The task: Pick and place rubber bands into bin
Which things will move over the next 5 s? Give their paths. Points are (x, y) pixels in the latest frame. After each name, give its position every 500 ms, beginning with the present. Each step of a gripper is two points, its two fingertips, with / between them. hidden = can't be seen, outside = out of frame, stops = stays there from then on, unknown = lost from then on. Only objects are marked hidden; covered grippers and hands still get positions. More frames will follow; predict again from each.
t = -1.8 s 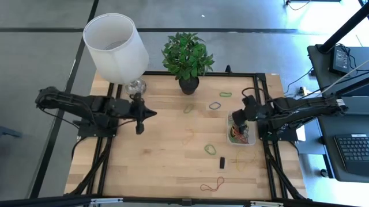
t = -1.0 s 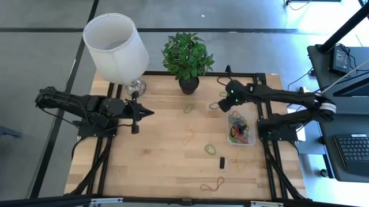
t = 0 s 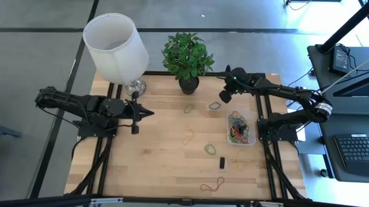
robot's right gripper: (223, 88)/(224, 87) (224, 87)/(225, 86) (224, 94)/(228, 89) (226, 98)/(228, 95) (236, 94)/(236, 94) (245, 114)/(245, 114) (236, 130)/(236, 130) (232, 132)/(234, 131) (231, 129)/(236, 127) stops

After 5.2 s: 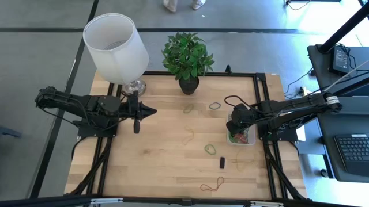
robot's left gripper: (157, 111)/(157, 111) (157, 111)/(157, 111) (158, 111)/(158, 112) (164, 110)/(164, 110) (170, 111)/(170, 111) (189, 123)/(189, 123) (202, 127)/(202, 128) (191, 132)/(192, 136) (185, 138)/(186, 142) (183, 142)/(183, 142) (183, 136)/(183, 136)
robot's right gripper: (233, 127)/(237, 124) (233, 127)/(237, 124) (233, 127)/(237, 124) (232, 126)/(237, 123) (233, 127)/(237, 123) (242, 129)/(245, 126) (246, 130)/(247, 128) (248, 129)/(248, 128) (248, 129)/(248, 128) (242, 124)/(243, 123) (225, 125)/(225, 124)

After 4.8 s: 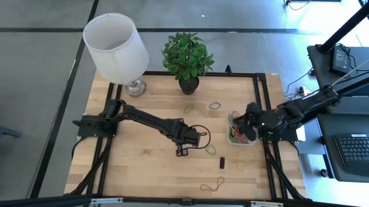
yellow rubber band: hidden hidden hidden (194, 121) (196, 119) (199, 116) (199, 113) hidden hidden hidden hidden
robot's left gripper: (183, 139)/(183, 139) (186, 127)/(186, 127) (192, 118)/(192, 118) (198, 111)/(198, 111) (200, 112)/(200, 112) (187, 109)/(187, 109) (170, 114)/(170, 114) (166, 118)/(166, 118) stops
robot's right gripper: (234, 122)/(234, 121) (212, 131)/(213, 126) (194, 122)/(197, 114) (193, 120)/(196, 112) (196, 114)/(197, 113) (199, 117)/(199, 117) (196, 109)/(197, 108) (201, 113)/(202, 108) (201, 116)/(201, 109) (203, 116)/(203, 116) (219, 118)/(219, 118)

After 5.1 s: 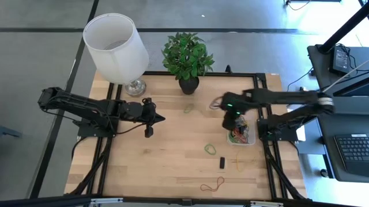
robot's left gripper: (165, 119)/(165, 119) (165, 119)/(165, 119) (165, 119)/(165, 119) (165, 119)/(165, 119) (165, 119)/(165, 119) (165, 118)/(165, 118) (157, 114)/(157, 114) (154, 115)/(154, 115) (153, 118)/(153, 118) (151, 123)/(151, 123) (151, 124)/(151, 124)
robot's right gripper: (223, 119)/(223, 119) (243, 115)/(243, 115) (246, 123)/(246, 123) (242, 132)/(242, 132) (242, 138)/(242, 137) (242, 140)/(246, 136) (230, 133)/(230, 133) (214, 146)/(214, 146) (210, 148)/(210, 148) (209, 146)/(210, 142) (209, 148)/(211, 144)

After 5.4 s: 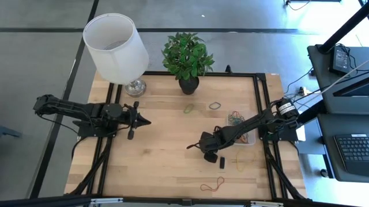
bright green rubber band: hidden hidden hidden (233, 130) (233, 131) hidden (242, 128) stops
robot's left gripper: (151, 123)/(151, 124) (151, 123)/(151, 123) (152, 123)/(152, 123) (152, 119)/(152, 119) (152, 120)/(152, 121) (152, 120)/(152, 120) (156, 111)/(156, 111) (183, 110)/(183, 110) (187, 108)/(188, 112) (185, 113)/(186, 116) (191, 114)/(191, 114)
robot's right gripper: (211, 149)/(211, 148) (212, 140)/(212, 140) (233, 127)/(233, 127) (243, 123)/(243, 123) (242, 123)/(244, 121) (242, 122)/(246, 117) (224, 118)/(227, 113) (226, 119)/(229, 113) (226, 119)/(229, 113) (226, 119)/(229, 113) (220, 119)/(223, 113)

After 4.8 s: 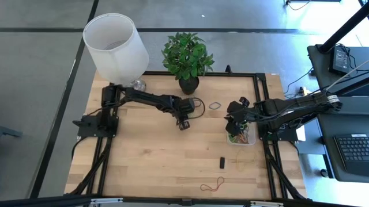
olive green rubber band: hidden (191, 115) (191, 117) (192, 118) (199, 117) (214, 118) (235, 124) (237, 124) stops
robot's left gripper: (186, 116)/(186, 117) (191, 111)/(191, 111) (192, 115)/(192, 115) (194, 115)/(194, 115) (193, 114)/(194, 116) (189, 110)/(189, 114) (189, 107)/(190, 112) (189, 106)/(190, 111) (188, 108)/(188, 112) (183, 113)/(183, 118) (164, 111)/(164, 116)
robot's right gripper: (225, 119)/(227, 113) (210, 119)/(212, 113) (196, 119)/(198, 111) (190, 119)/(191, 114) (191, 117)/(191, 117) (220, 116)/(220, 116) (241, 121)/(241, 121) (244, 121)/(247, 119) (238, 120)/(242, 117) (214, 113)/(216, 109) (209, 110)/(212, 105)

